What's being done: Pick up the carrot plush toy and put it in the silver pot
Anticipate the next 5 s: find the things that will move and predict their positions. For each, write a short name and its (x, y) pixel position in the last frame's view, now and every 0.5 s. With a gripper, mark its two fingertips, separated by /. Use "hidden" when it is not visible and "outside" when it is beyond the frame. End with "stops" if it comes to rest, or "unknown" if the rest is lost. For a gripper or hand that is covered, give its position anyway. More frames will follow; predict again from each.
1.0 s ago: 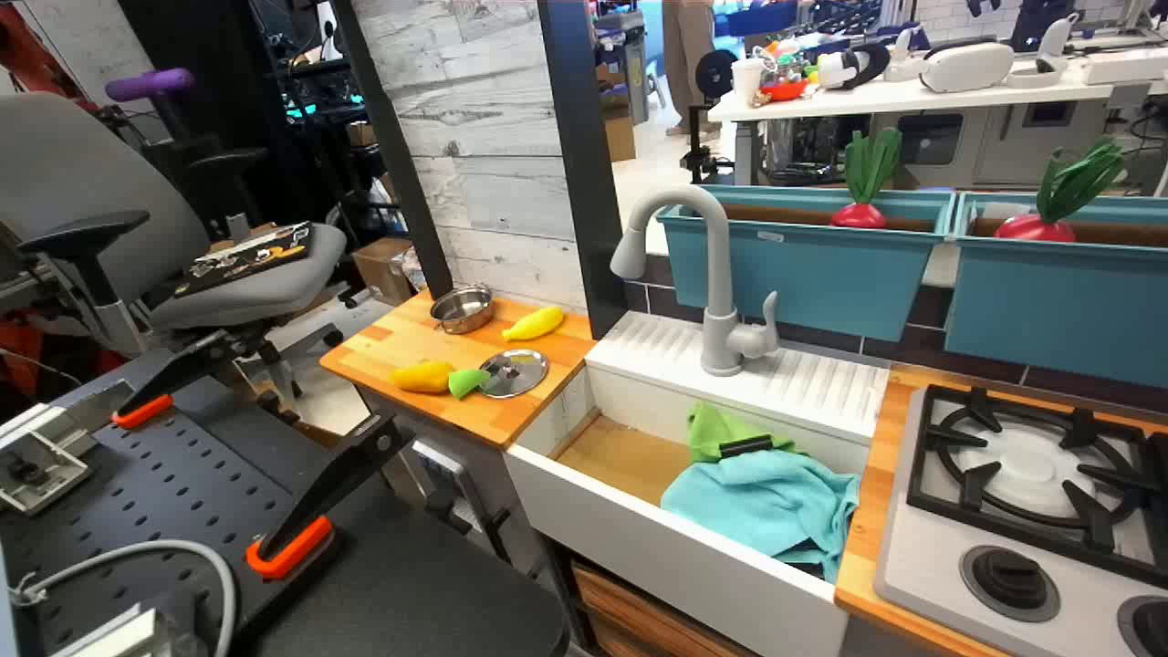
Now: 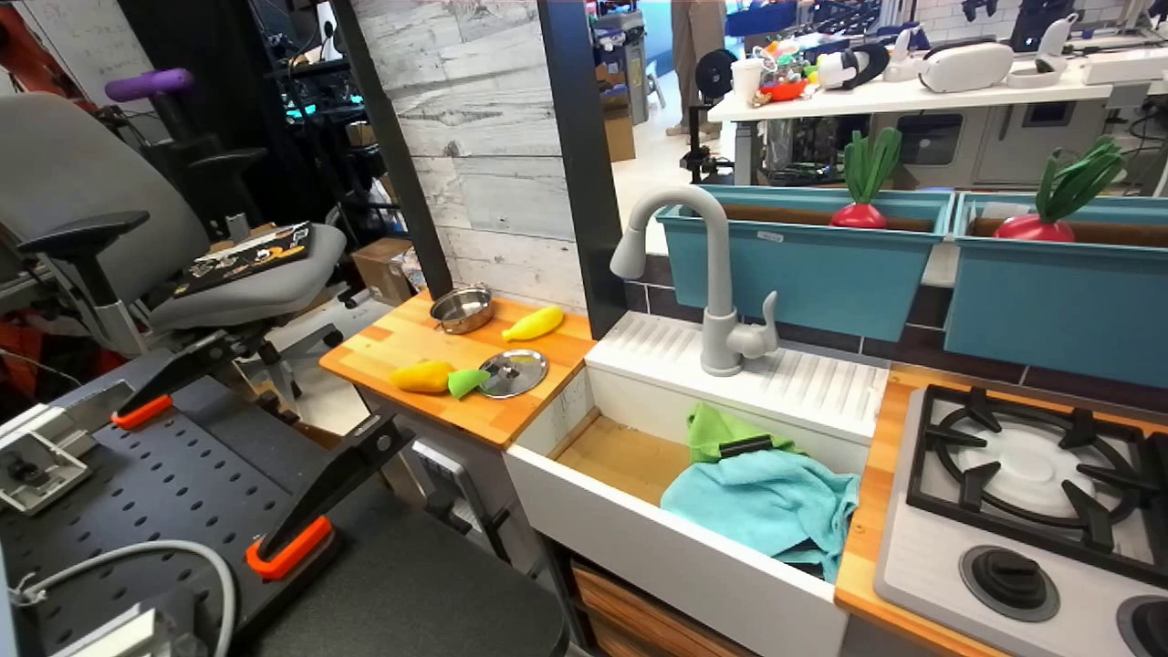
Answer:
orange carrot plush toy with green top: (438, 380) (438, 380) (438, 380) (438, 380) (438, 380) (436, 378) (432, 375) (413, 330) (409, 279) (424, 268) (449, 283)
gripper: outside (174, 5)/(121, 21) (321, 214)/(274, 190) (372, 311)/(338, 273) (433, 358)/(401, 322) (447, 391)/(415, 357) (440, 386)/(427, 372) (411, 344)/(406, 339) (411, 270)/(405, 265) (429, 258)/(423, 254) (451, 284)/(446, 280)

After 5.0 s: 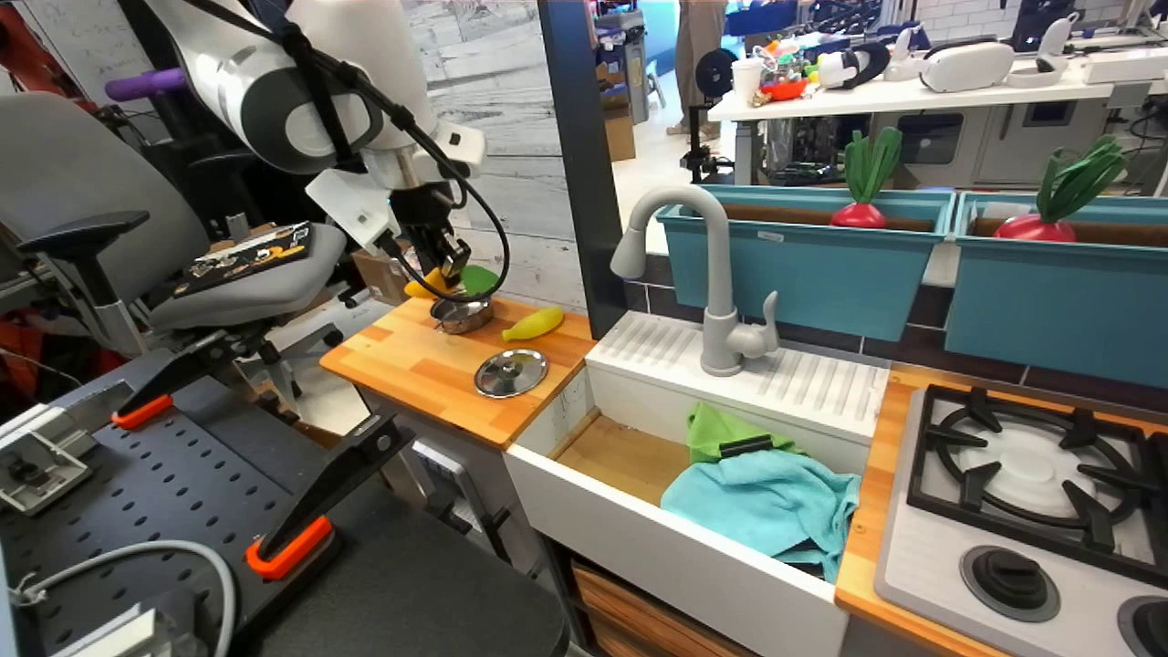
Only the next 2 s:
orange carrot plush toy with green top: (449, 283) (460, 296) stops
gripper: (451, 284)/(446, 280) (462, 295)/(458, 291) (472, 300)/(463, 291) (483, 305)/(456, 281) (461, 282)/(429, 254)

